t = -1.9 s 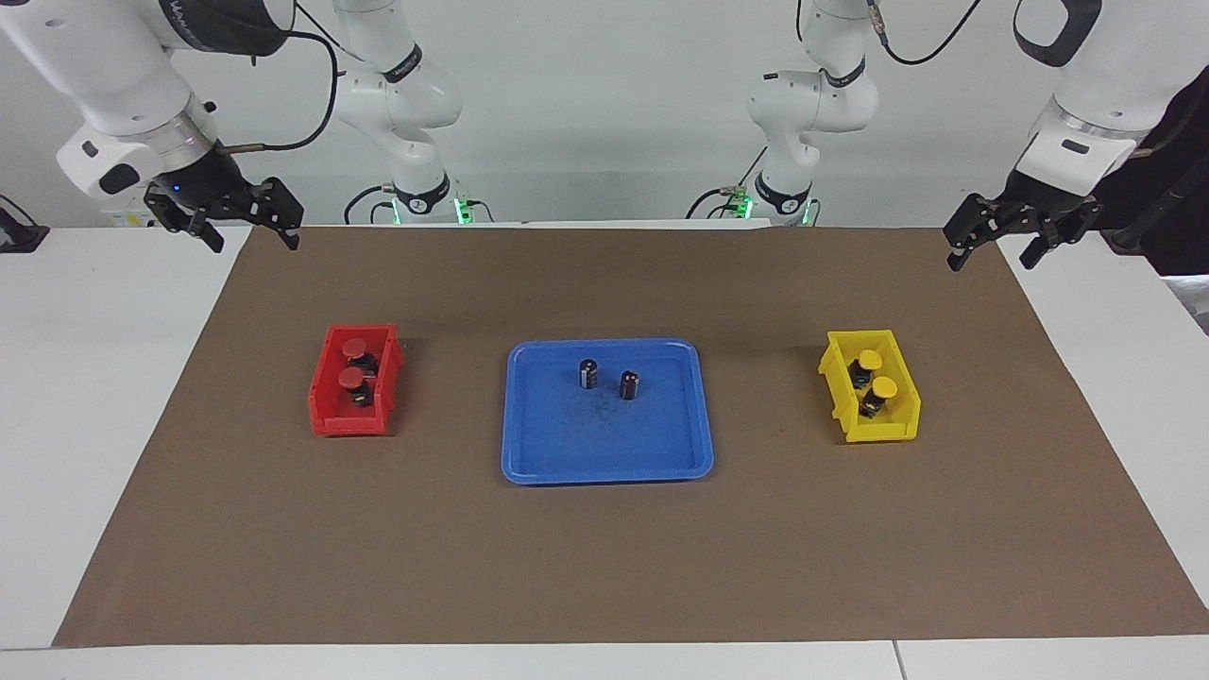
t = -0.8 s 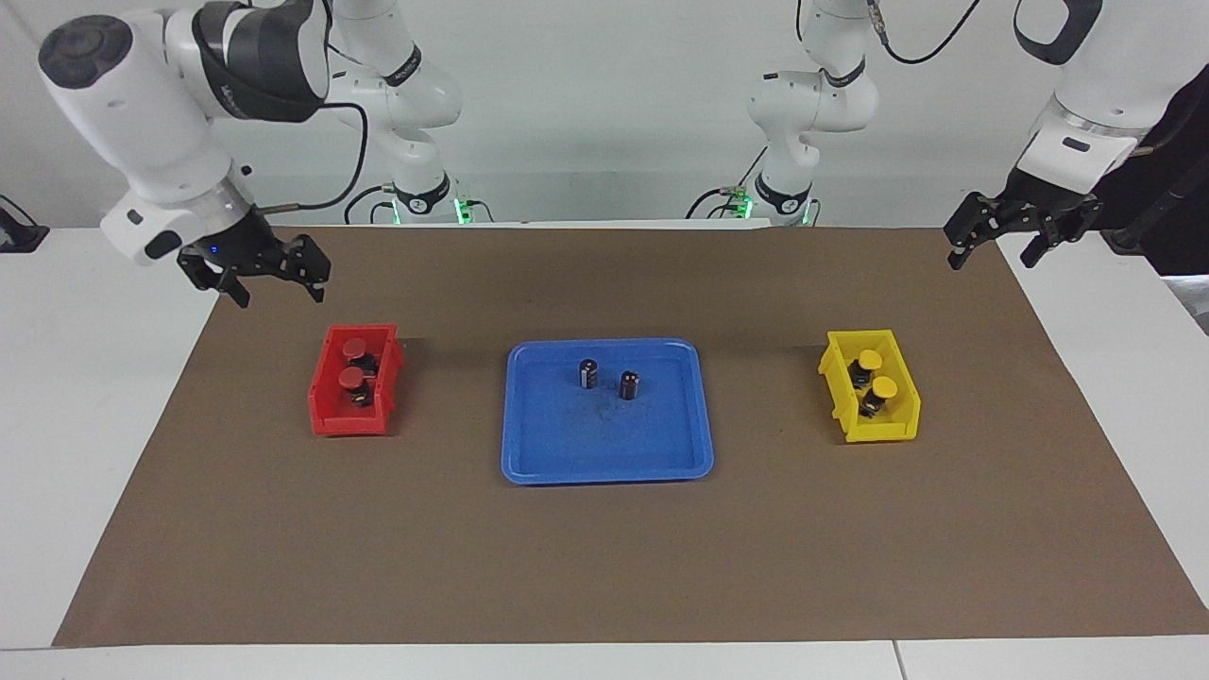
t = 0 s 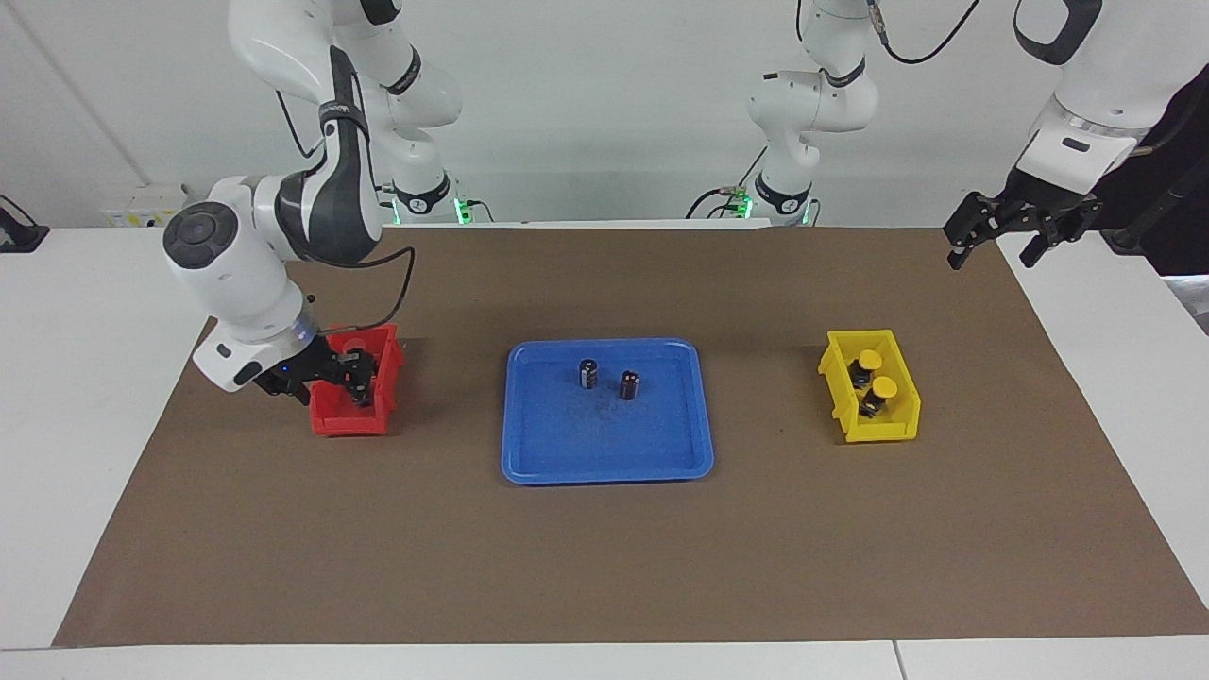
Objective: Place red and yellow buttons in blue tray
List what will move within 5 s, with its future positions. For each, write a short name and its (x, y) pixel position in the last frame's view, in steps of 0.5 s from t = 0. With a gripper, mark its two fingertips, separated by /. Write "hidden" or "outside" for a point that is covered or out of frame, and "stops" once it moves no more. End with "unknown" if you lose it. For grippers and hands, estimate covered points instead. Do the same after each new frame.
red push button: (355, 385) (355, 385) (355, 385) (355, 385) (355, 385) (350, 377) (361, 364) (470, 363) (541, 415) (544, 429) (542, 429)
robot's left gripper: (959, 263)/(1027, 261) (959, 263)/(1026, 260) (958, 262)/(1025, 260) (955, 260)/(1022, 257) (955, 259)/(1022, 257) (955, 259)/(1022, 257) (955, 259)/(1022, 256) (954, 258)/(1021, 256) (953, 258)/(1020, 256) (910, 268)/(969, 265) (847, 293)/(899, 293)
robot's right gripper: (306, 399)/(356, 394) (327, 390)/(372, 385) (331, 389)/(373, 382) (329, 390)/(368, 383) (337, 389)/(363, 385) (337, 386)/(361, 382) (327, 359)/(355, 354) (457, 361)/(485, 359) (528, 418)/(554, 417) (530, 429)/(555, 428) (528, 430)/(552, 429)

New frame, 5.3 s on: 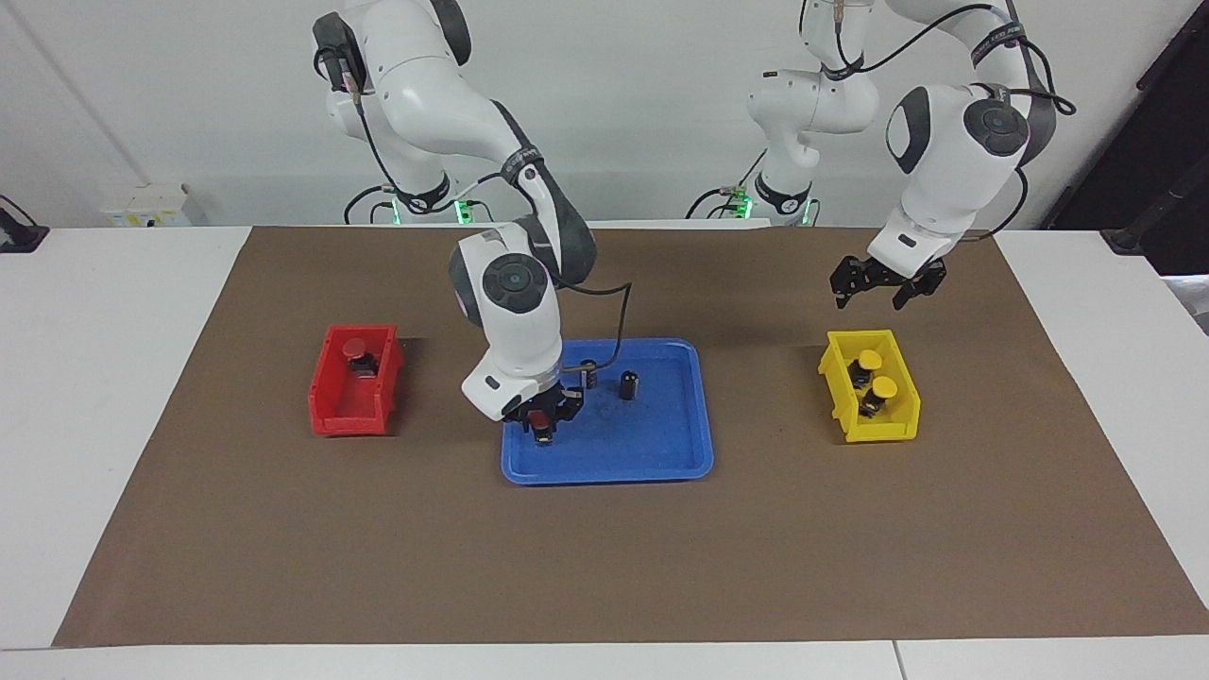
yellow push button: (863, 366) (863, 366) (863, 366) (863, 366) (863, 366) (864, 367) (865, 368) (878, 345) (881, 308) (722, 335) (638, 384)
robot's left gripper: (842, 305)/(895, 305) (861, 348)/(913, 347) (870, 354)/(918, 354) (853, 357)/(894, 356) (850, 361)/(890, 359) (854, 363)/(886, 362) (858, 364)/(880, 363) (873, 340)/(896, 339) (880, 300)/(905, 297) (699, 328)/(724, 327) (628, 380)/(652, 379)
robot's right gripper: (527, 429)/(551, 428) (529, 423)/(553, 423) (524, 409)/(547, 409) (520, 419)/(544, 419) (521, 428)/(550, 428) (508, 427)/(564, 427) (417, 393)/(480, 390) (317, 355)/(372, 345) (321, 355)/(366, 346) (332, 356)/(375, 347) (337, 355)/(376, 347)

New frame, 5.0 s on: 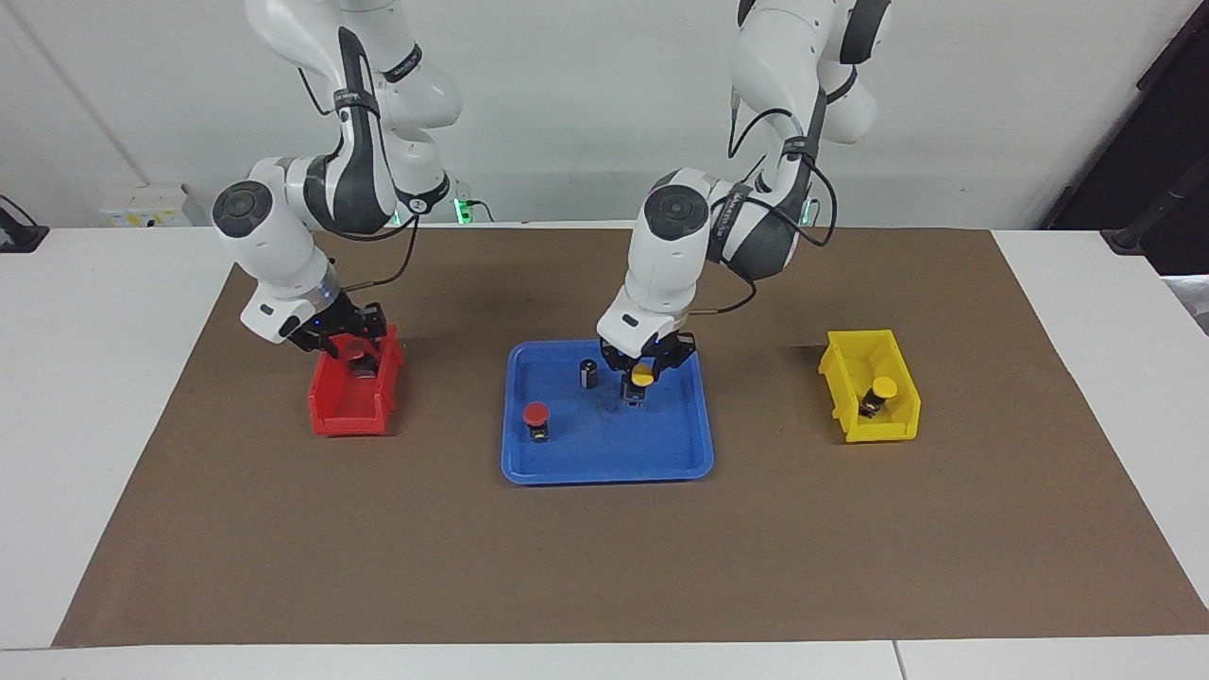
red push button: (359, 357) (359, 357) (359, 357) (355, 355) (340, 342) (380, 334) (411, 342) (503, 350) (564, 388) (579, 414) (580, 429)
yellow push button: (638, 383) (634, 405) (631, 418) stops
robot's left gripper: (628, 380)/(652, 378) (624, 404)/(647, 403) (621, 415)/(645, 413) (626, 417)/(650, 415) (629, 419)/(652, 417) (615, 420)/(660, 416) (633, 423)/(688, 416) (762, 358)/(822, 347) (874, 304)/(932, 301) (881, 288)/(937, 286) (875, 329)/(929, 326)
robot's right gripper: (337, 355)/(376, 347) (339, 358)/(374, 351) (345, 357)/(369, 352) (343, 355)/(366, 350) (325, 340)/(351, 334) (366, 333)/(394, 328) (395, 339)/(423, 335) (494, 338)/(523, 335) (554, 393)/(581, 392) (565, 412)/(591, 411) (568, 429)/(593, 429)

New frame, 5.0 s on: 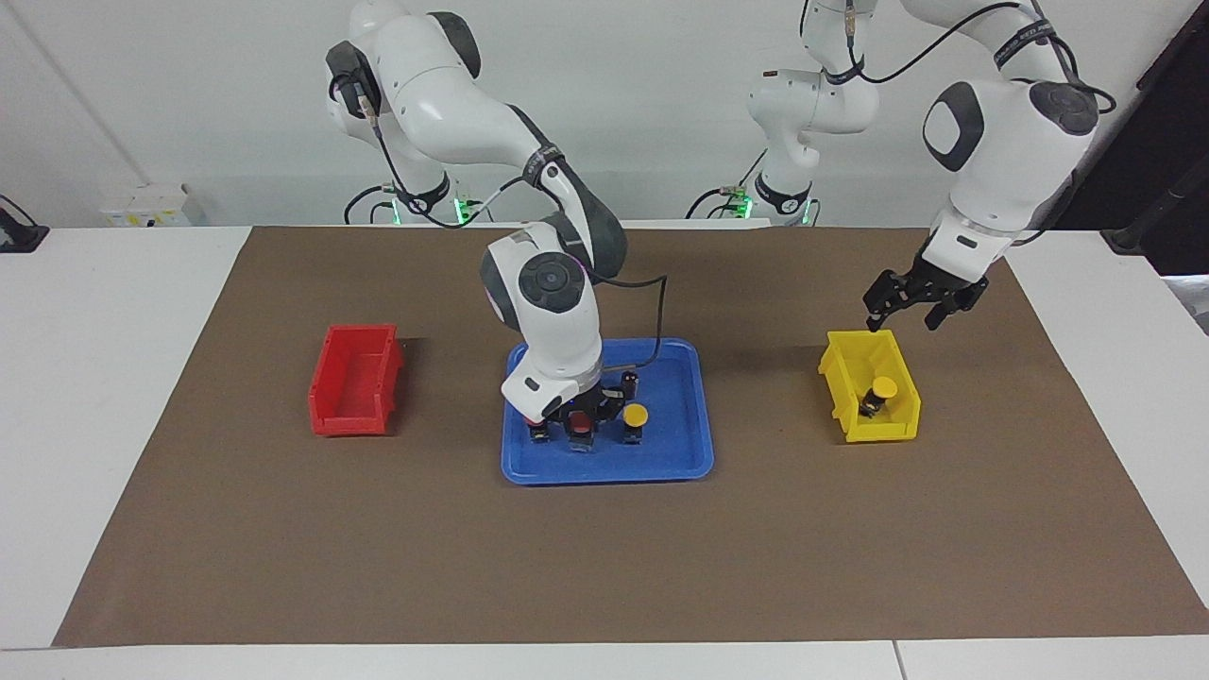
yellow push button: (878, 395) (878, 395) (878, 395) (878, 395) (880, 392) (883, 387) (835, 384) (727, 410) (687, 421) (676, 419) (676, 424)
robot's left gripper: (875, 328)/(930, 326) (872, 369)/(916, 366) (863, 392)/(905, 388) (866, 394)/(902, 390) (874, 395)/(897, 392) (879, 384)/(903, 382) (857, 362)/(884, 357) (724, 406)/(748, 402) (680, 423)/(698, 411) (671, 422)/(687, 408) (672, 428)/(687, 413)
robot's right gripper: (568, 429)/(593, 429) (566, 428)/(592, 427) (552, 418)/(598, 417) (532, 405)/(581, 405) (366, 337)/(435, 340) (239, 267)/(308, 272) (204, 254)/(272, 261) (211, 255)/(278, 261) (218, 258)/(286, 263) stops

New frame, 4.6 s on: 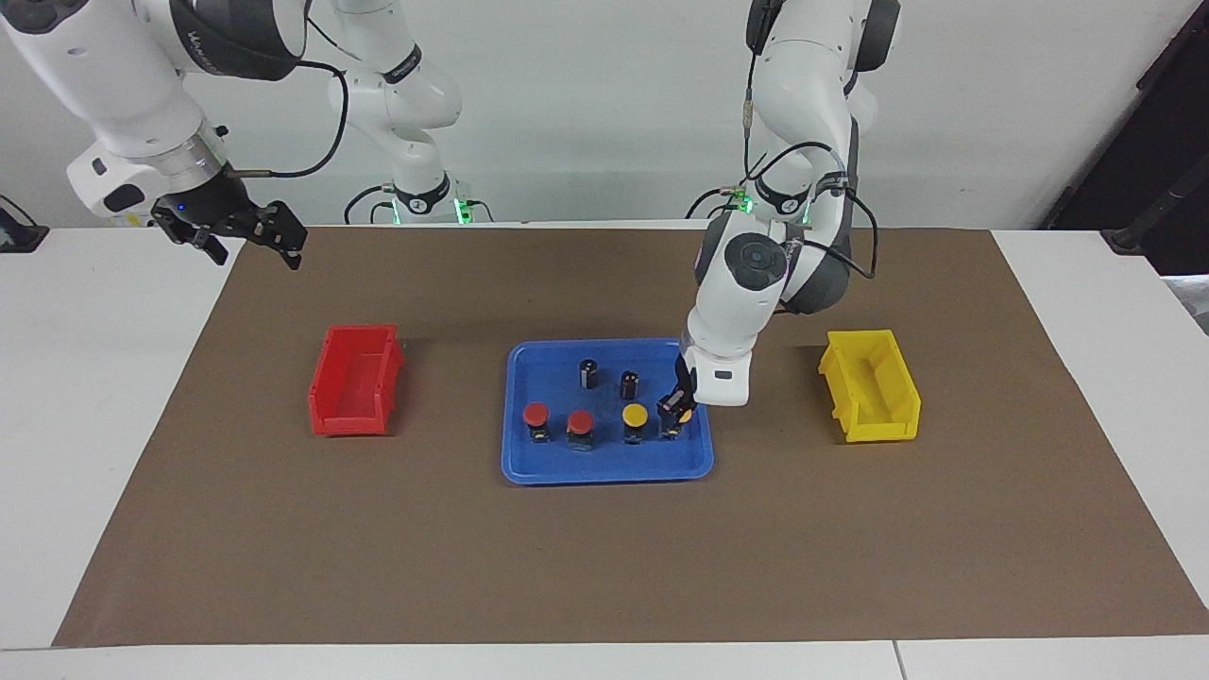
robot's left gripper: (671, 425)/(687, 410) (672, 428)/(688, 413) (669, 435)/(685, 420) (667, 442)/(700, 414) (675, 439)/(713, 406) (795, 320)/(846, 295) (934, 204)/(994, 198) (934, 216)/(995, 213) stops

